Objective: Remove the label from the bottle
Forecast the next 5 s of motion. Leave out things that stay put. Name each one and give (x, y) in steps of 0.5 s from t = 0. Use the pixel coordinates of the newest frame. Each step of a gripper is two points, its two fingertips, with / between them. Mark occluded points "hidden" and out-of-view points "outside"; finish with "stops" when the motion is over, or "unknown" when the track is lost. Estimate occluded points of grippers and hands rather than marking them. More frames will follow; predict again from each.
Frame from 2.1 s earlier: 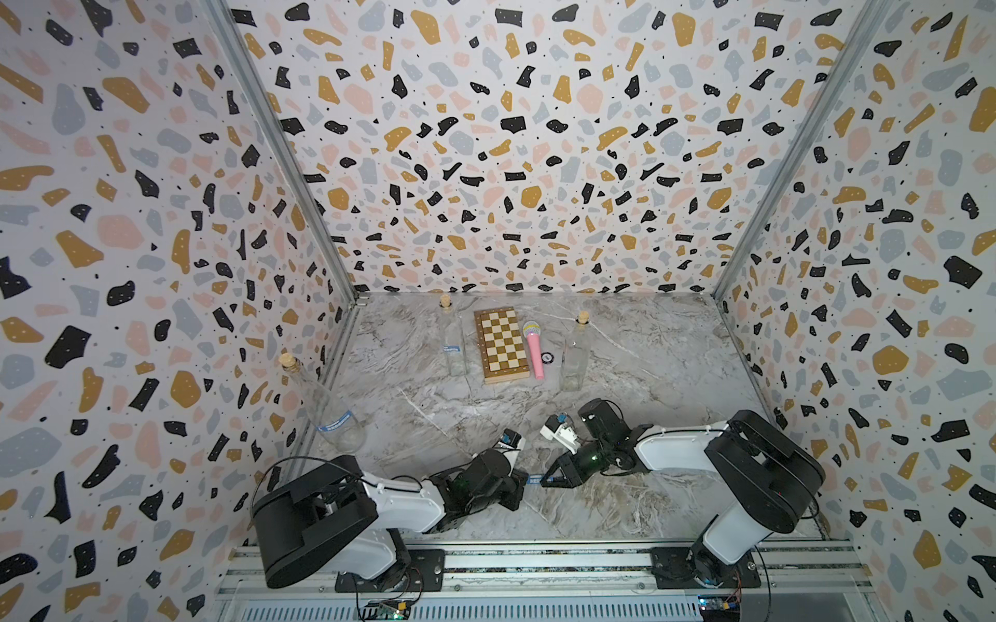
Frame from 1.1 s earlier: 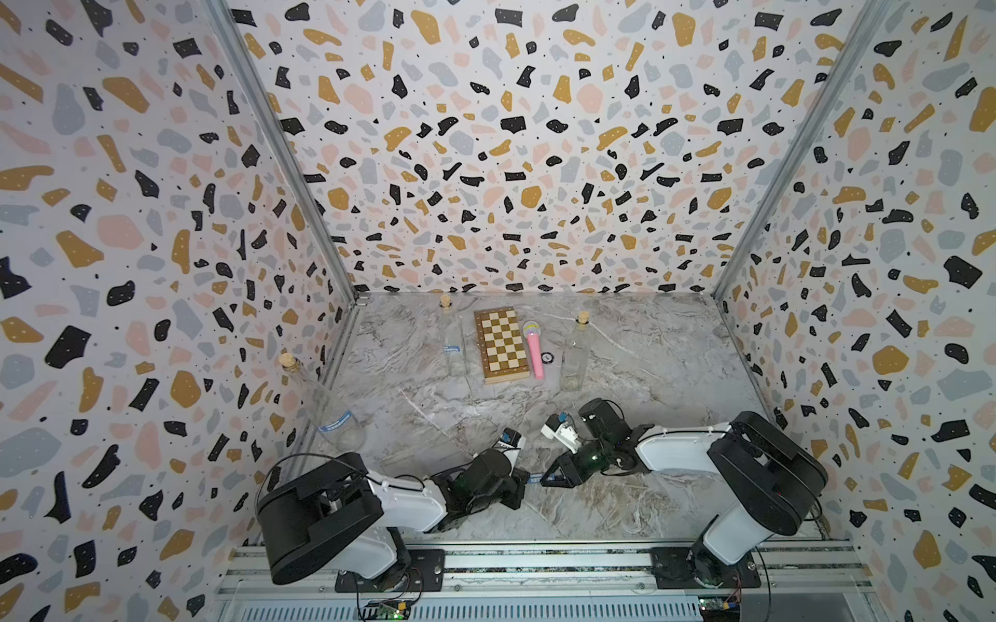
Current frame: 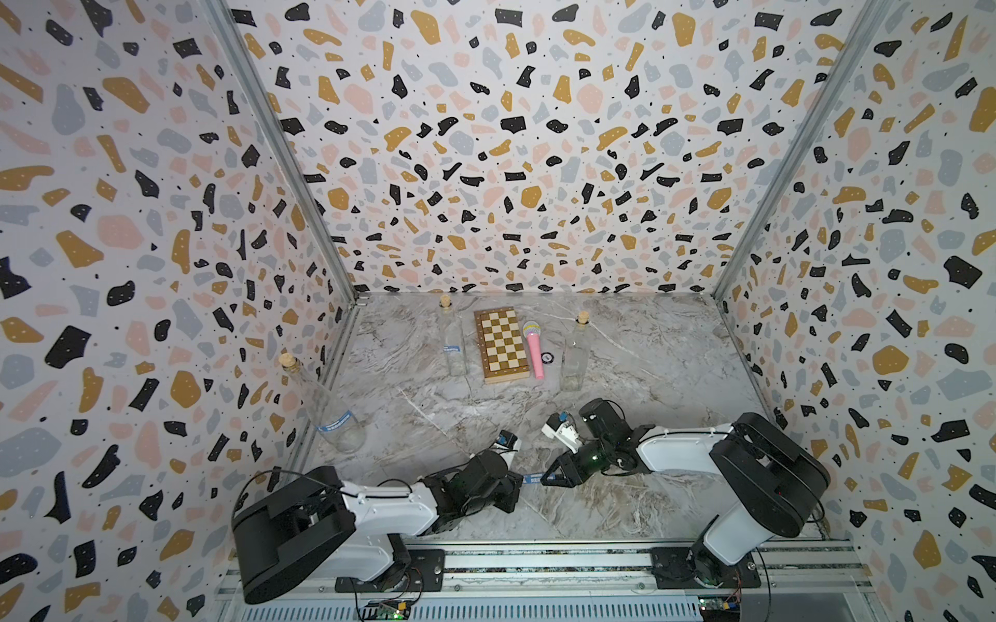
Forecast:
robot's left gripper: (521, 479)/(522, 480) (524, 476)/(525, 476) (528, 482)/(531, 485) (528, 486)/(531, 489) (526, 484)/(529, 486) (528, 480)/(530, 481) (530, 478)/(531, 479) (532, 478)/(533, 478) (532, 478)/(533, 479) (525, 460)/(537, 467) (499, 426)/(534, 442)
robot's right gripper: (542, 481)/(549, 477) (542, 481)/(549, 477) (542, 481)/(549, 477) (542, 481)/(549, 477) (542, 482)/(548, 478) (542, 483)/(548, 478) (542, 483)/(548, 478) (541, 483)/(548, 478) (542, 482)/(551, 476) (546, 462)/(556, 453) (540, 447)/(559, 414)

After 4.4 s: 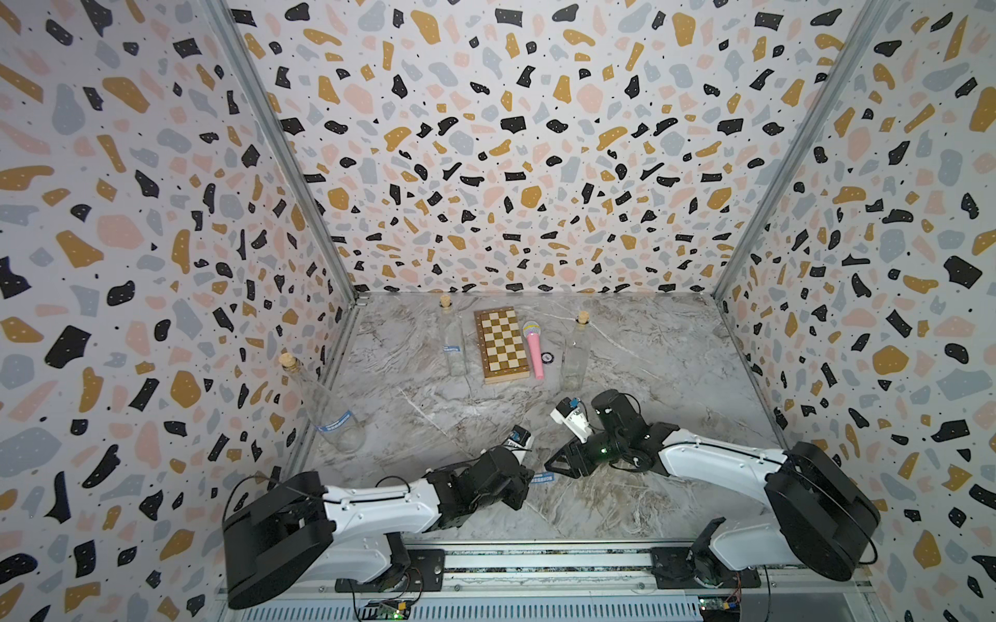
robot's left gripper: (525, 470)/(533, 475) (505, 427)/(537, 442) (484, 423)/(526, 440) (479, 421)/(520, 439) (458, 376)/(501, 385) (431, 321)/(474, 320) (426, 297)/(468, 299) (429, 297)/(466, 301) (433, 296)/(462, 298) (438, 297)/(456, 298) (447, 303)/(457, 304)
robot's right gripper: (546, 467)/(555, 459) (540, 452)/(555, 422) (552, 433)/(578, 405) (560, 420)/(589, 392) (551, 428)/(581, 398) (529, 435)/(556, 402) stops

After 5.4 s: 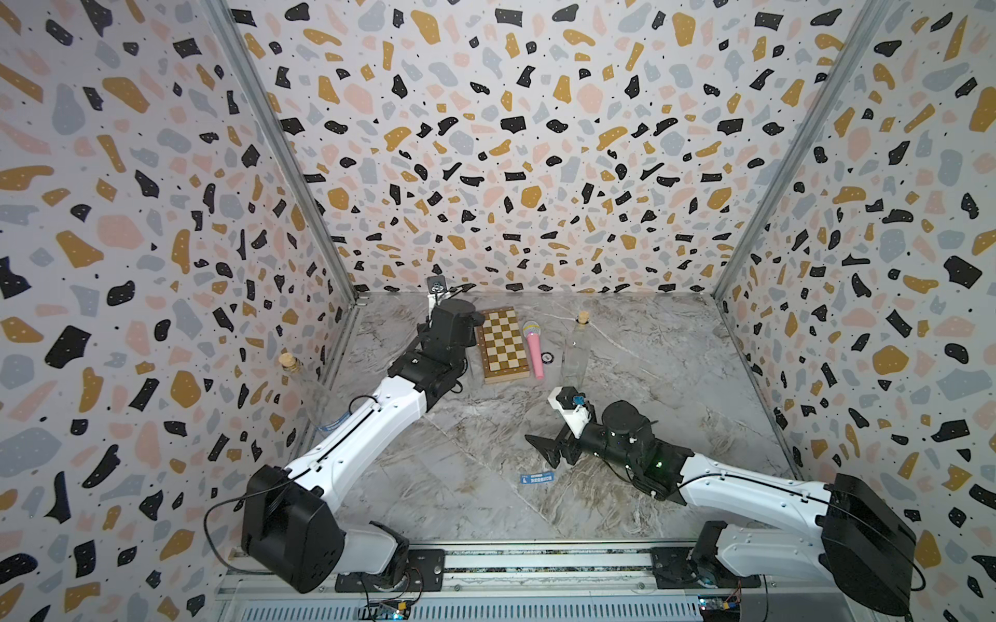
robot's left gripper: (441, 315)/(452, 313) (450, 347)/(461, 342) (464, 364)/(473, 359) (467, 368)/(477, 363) (468, 370)/(479, 364) (464, 373)/(489, 360) (461, 382)/(508, 381) (474, 366)/(508, 380) (486, 370)/(509, 387) (488, 368)/(504, 379) (482, 366)/(492, 371)
robot's right gripper: (527, 436)/(551, 401) (541, 460)/(560, 422) (540, 466)/(556, 425) stops

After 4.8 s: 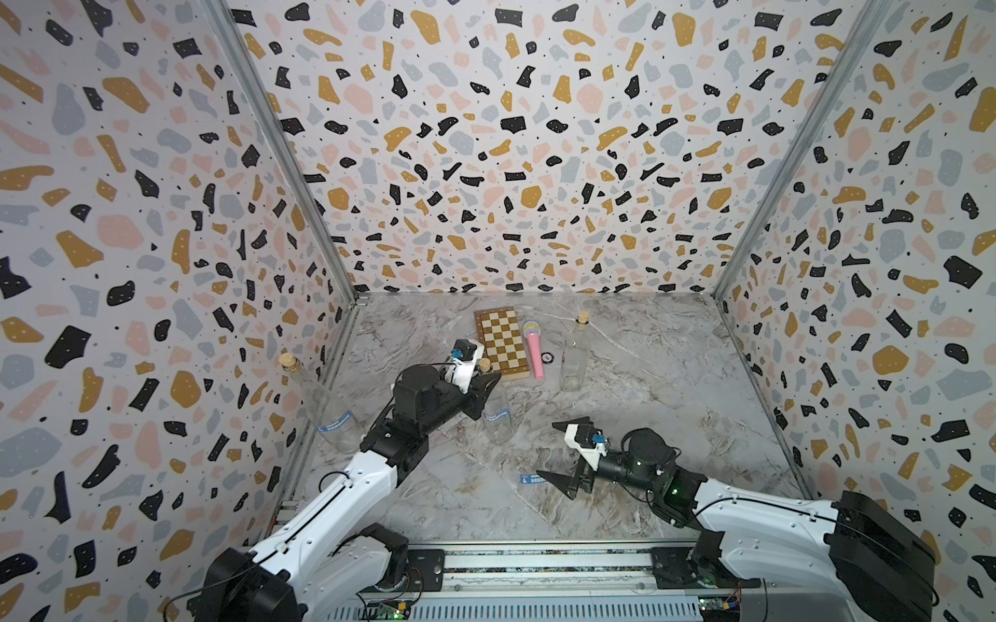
robot's left gripper: (488, 368)/(497, 374) (476, 374)/(487, 378) (462, 375)/(475, 376) (466, 373)/(478, 374) (476, 381)/(488, 382) (480, 382)/(492, 384) stops
robot's right gripper: (538, 471)/(552, 427) (535, 474)/(547, 430) (520, 462)/(523, 427) (518, 457)/(519, 423) (516, 452)/(518, 421) (511, 447)/(512, 416) (505, 441)/(505, 412) (504, 441)/(504, 415) stops

